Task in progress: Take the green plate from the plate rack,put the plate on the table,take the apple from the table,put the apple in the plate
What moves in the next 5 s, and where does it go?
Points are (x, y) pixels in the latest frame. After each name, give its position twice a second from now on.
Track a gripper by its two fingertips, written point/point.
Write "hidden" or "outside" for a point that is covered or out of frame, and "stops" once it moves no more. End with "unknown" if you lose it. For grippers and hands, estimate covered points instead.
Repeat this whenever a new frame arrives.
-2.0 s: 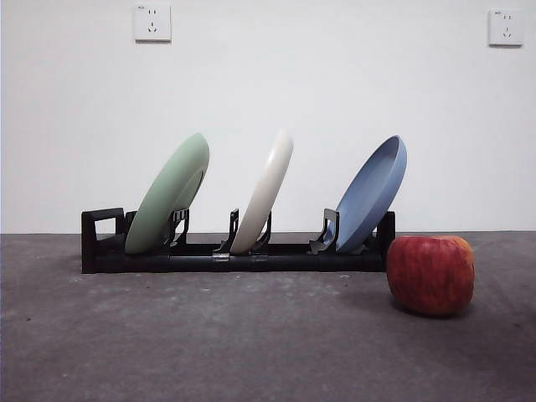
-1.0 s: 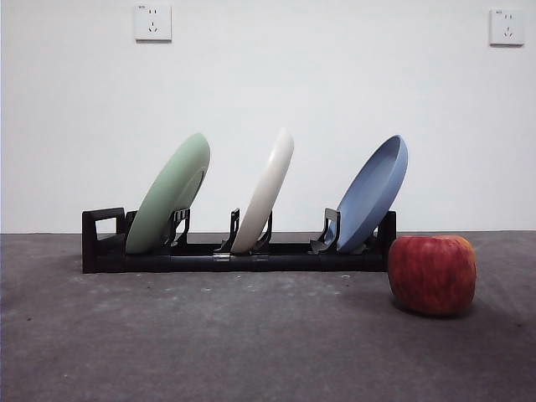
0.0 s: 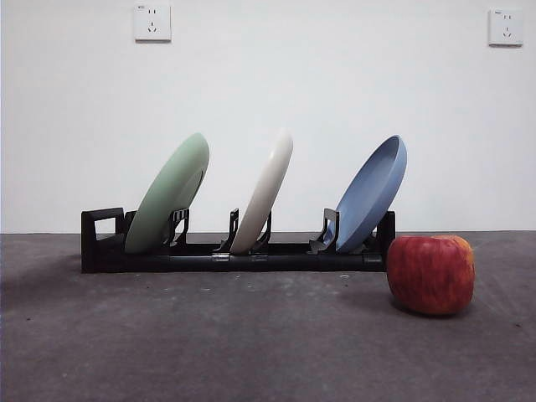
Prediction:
green plate: (168, 193) (168, 193) (168, 193) (168, 193) (168, 193) (170, 189) (192, 59) hidden hidden (227, 214) (226, 287)
left gripper: outside outside (132, 15)/(162, 3) (157, 88)/(190, 77) (175, 137)/(208, 129) (201, 141)/(207, 142) (224, 17)/(229, 18) outside outside (294, 203)/(301, 211) (293, 287)/(301, 297)
right gripper: outside outside (338, 0)/(396, 21) (344, 2)/(403, 35) (346, 3)/(405, 39) (347, 3)/(406, 39) (348, 4)/(407, 39) (372, 24)/(438, 42) (375, 28)/(442, 45) (382, 33)/(450, 50) (385, 35)/(454, 50)

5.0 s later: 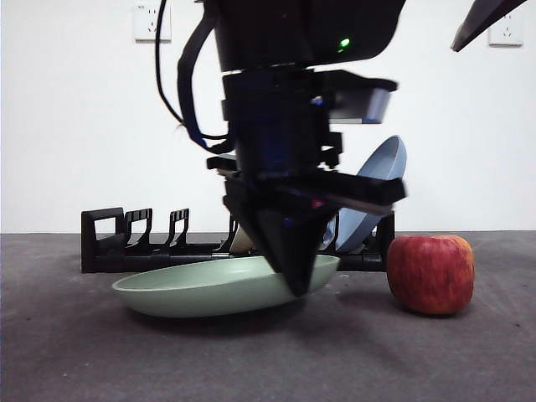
green plate: (225, 286) (243, 292) (245, 299) stops
red apple: (430, 275) (430, 275) (430, 275) (430, 275) (430, 275) (430, 275) (386, 241) (265, 150) (249, 229) (258, 266) (256, 266)
left gripper: (292, 286)/(300, 296) (311, 299)/(323, 312) (279, 261)/(327, 276) outside outside outside outside outside outside outside outside
right gripper: (385, 35)/(454, 50) (384, 34)/(452, 49) (387, 36)/(456, 50) (406, 38)/(481, 56) (402, 178)/(482, 178) (378, 249)/(457, 241) (349, 237)/(419, 233) (230, 134)/(300, 160) (214, 221)/(284, 222) (221, 264)/(293, 253) (212, 250)/(299, 247)

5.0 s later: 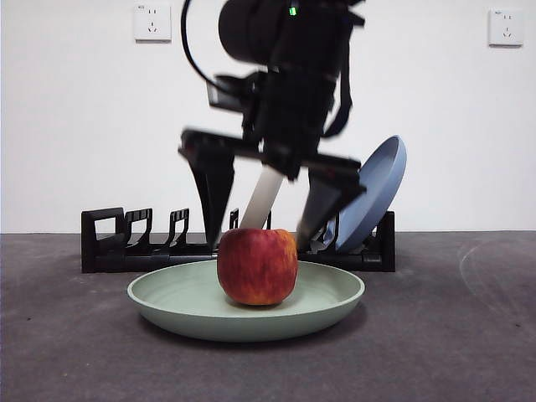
right gripper: (211, 250)/(299, 247) (231, 102)/(311, 115) outside outside outside outside outside outside outside outside outside

